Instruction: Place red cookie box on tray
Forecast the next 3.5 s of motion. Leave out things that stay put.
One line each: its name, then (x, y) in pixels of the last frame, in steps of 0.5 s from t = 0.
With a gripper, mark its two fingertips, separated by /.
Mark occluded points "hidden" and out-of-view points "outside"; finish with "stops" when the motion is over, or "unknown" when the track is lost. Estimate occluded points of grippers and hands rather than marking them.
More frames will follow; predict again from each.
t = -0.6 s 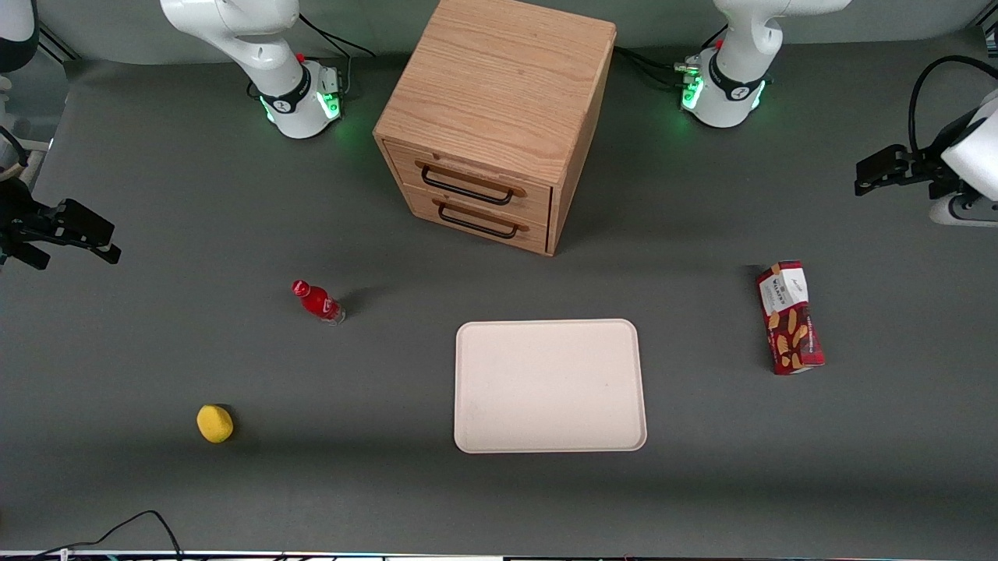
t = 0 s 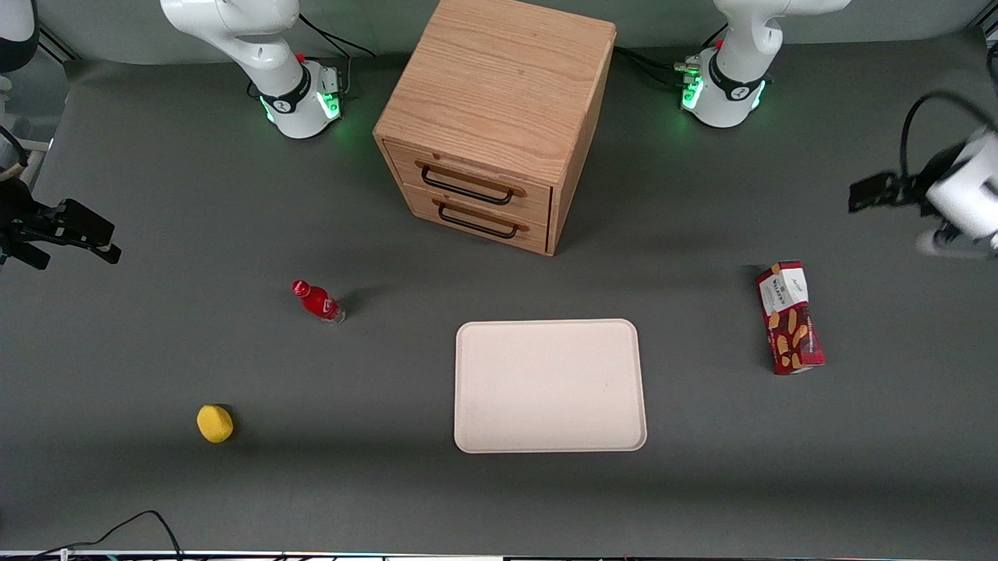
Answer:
red cookie box: (791, 318) (791, 318) (791, 318) (767, 305) (742, 292) (682, 331) (637, 375) (630, 382)
right gripper: (850, 209)/(851, 187) (815, 268)/(834, 254) (779, 327)/(816, 322) (755, 321)/(795, 316) (732, 314)/(774, 308) (670, 352)/(707, 348) (624, 391)/(655, 388) (646, 375)/(684, 373)

